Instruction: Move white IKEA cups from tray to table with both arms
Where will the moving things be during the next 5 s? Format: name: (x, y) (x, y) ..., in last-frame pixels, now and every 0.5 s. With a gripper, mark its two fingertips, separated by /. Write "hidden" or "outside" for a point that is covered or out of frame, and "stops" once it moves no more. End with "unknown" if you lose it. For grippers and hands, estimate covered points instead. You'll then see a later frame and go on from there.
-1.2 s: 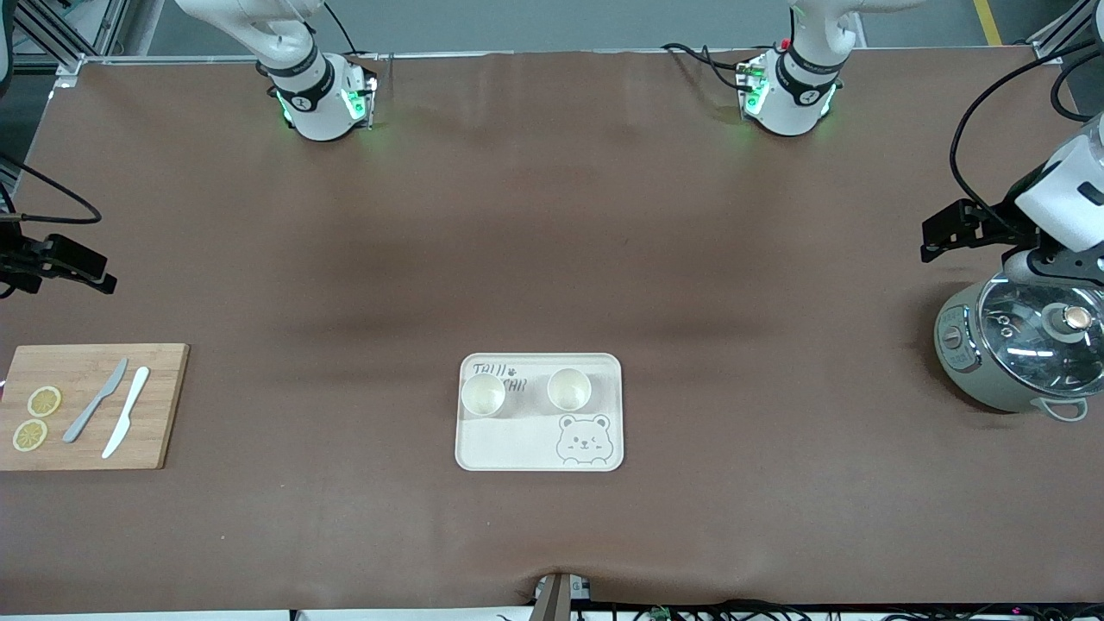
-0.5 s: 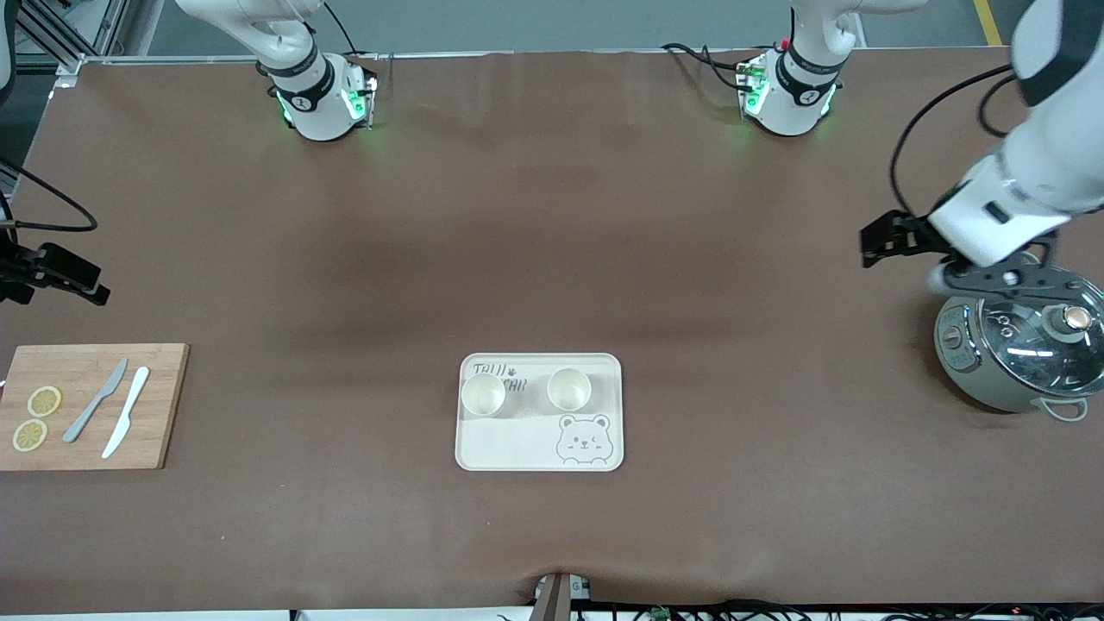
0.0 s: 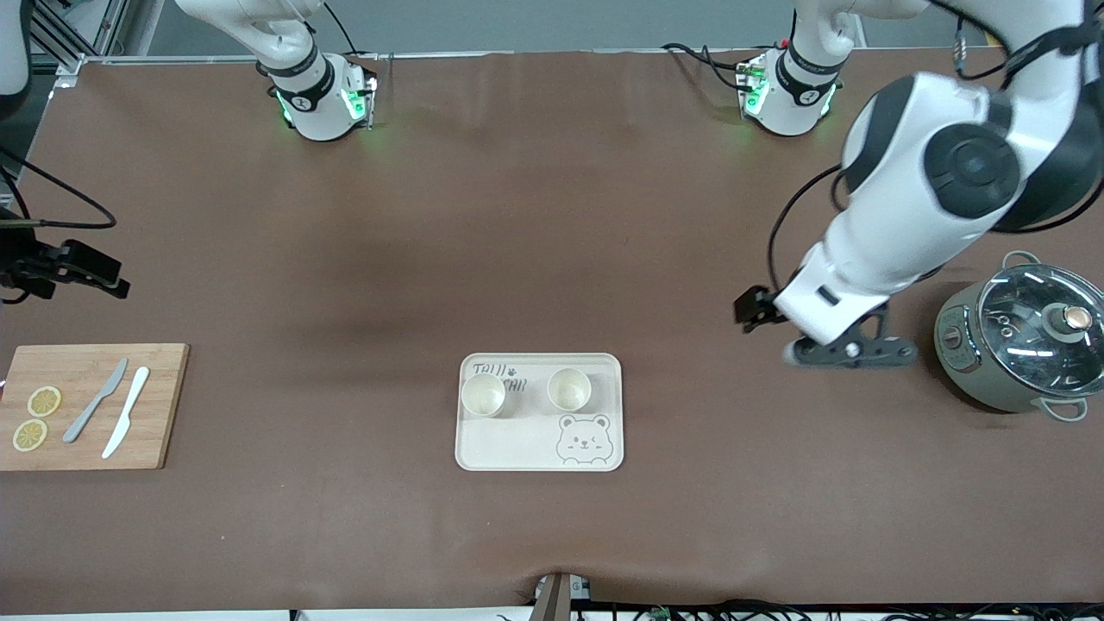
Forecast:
white cup: (483, 395) (483, 395) (483, 395) (483, 395) (483, 395) (483, 395) (483, 395) (481, 397) (475, 403) (416, 425) (351, 433)
white cup: (569, 388) (569, 388) (569, 388) (569, 388) (569, 388) (569, 388) (574, 389) (614, 379) (686, 355) (744, 309) (762, 305)
robot's left gripper: (745, 328)/(810, 329) (633, 371)/(690, 372) (587, 389)/(639, 389) (558, 391)/(607, 391) (558, 395)/(605, 394) (568, 396)/(593, 394) (585, 397)/(587, 396) (611, 397)/(613, 397) (706, 360)/(708, 360) (759, 316)/(761, 316) (793, 307)/(795, 308)
robot's right gripper: (59, 293)/(127, 292) (173, 320)/(231, 317) (293, 356)/(347, 359) (383, 370)/(433, 376) (418, 381)/(466, 386) (436, 383)/(482, 389) (456, 384)/(480, 386) (469, 387)/(470, 387) (462, 403)/(464, 403) (398, 425)/(399, 425) (325, 442)/(326, 442)

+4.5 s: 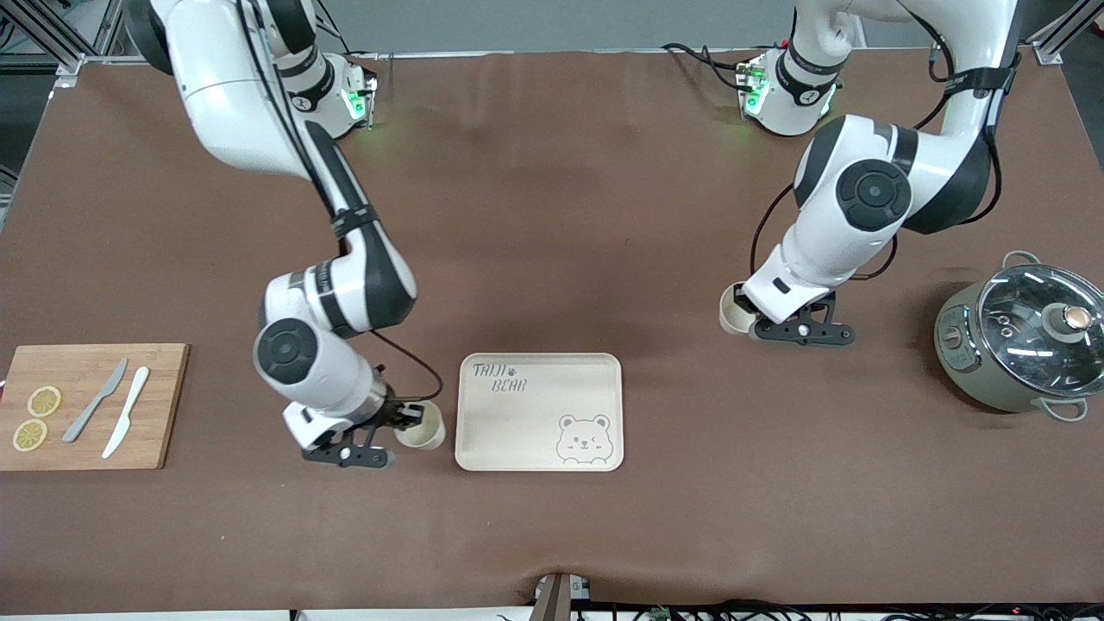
white cup: (419, 424) (355, 432) (291, 440) (247, 441) (244, 434) (258, 426) stops
white cup: (743, 309) (761, 305) (779, 302) (784, 304) (778, 310) stops
robot's left gripper: (757, 318)/(759, 318) (791, 308)/(793, 308) (804, 312)/(806, 312) (794, 311)/(795, 311) (786, 321)/(788, 321) (785, 322)/(787, 322) (777, 321)/(794, 324) (781, 311)/(827, 318) (812, 313)/(864, 321) (848, 304)/(908, 312) (905, 260)/(978, 269)
robot's right gripper: (402, 424)/(403, 424) (328, 442)/(329, 442) (270, 447)/(271, 447) (217, 445)/(218, 445) (221, 437)/(222, 437) (240, 430)/(241, 430) (234, 432)/(255, 428) (206, 443)/(254, 435) (155, 436)/(209, 427) (87, 387)/(147, 382) (61, 324)/(123, 319)

